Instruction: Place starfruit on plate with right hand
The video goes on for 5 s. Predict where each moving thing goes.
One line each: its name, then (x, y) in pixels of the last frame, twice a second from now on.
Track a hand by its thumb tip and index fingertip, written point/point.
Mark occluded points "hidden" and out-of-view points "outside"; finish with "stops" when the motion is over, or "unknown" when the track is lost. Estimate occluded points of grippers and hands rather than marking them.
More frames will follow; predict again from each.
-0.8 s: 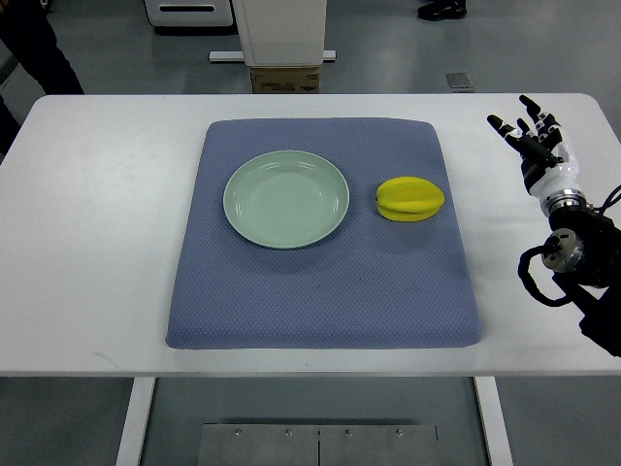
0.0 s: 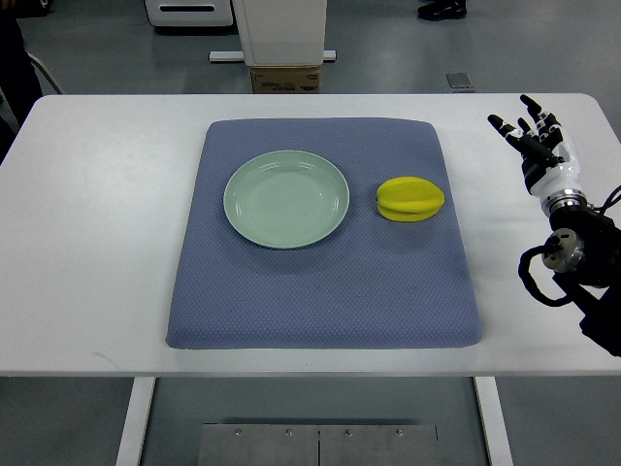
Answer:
yellow starfruit: (409, 199) (409, 199) (409, 199) (409, 199) (409, 199) (409, 199) (409, 199) (409, 199) (407, 198) (401, 193) (417, 161)
right robot hand: (490, 117)/(522, 96) (509, 114)/(544, 95) (494, 115)/(528, 95) (452, 144)/(475, 111) (410, 173)/(421, 127) (394, 197)/(395, 143) (407, 211)/(405, 157) (410, 221)/(408, 168) (407, 216)/(403, 173) (400, 206)/(397, 171) (416, 175)/(414, 139)

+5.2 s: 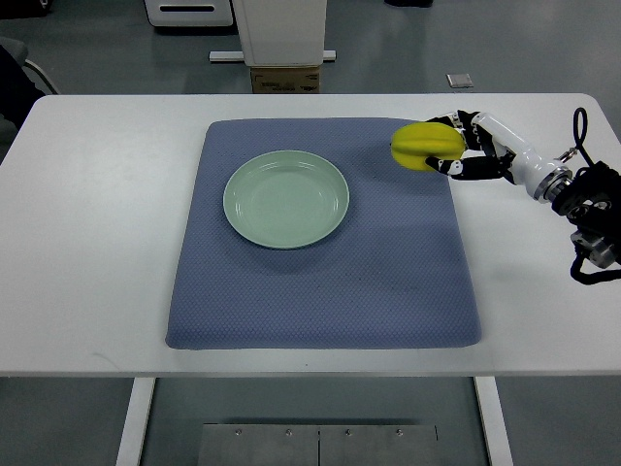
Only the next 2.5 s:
yellow starfruit: (428, 146) (368, 146) (322, 160) (311, 179) (300, 180) (298, 181)
right robot hand: (427, 160)/(425, 123) (367, 160)/(366, 122) (322, 175)/(320, 138) (307, 207)/(304, 148) (348, 171)/(357, 117) (377, 147)/(396, 98)

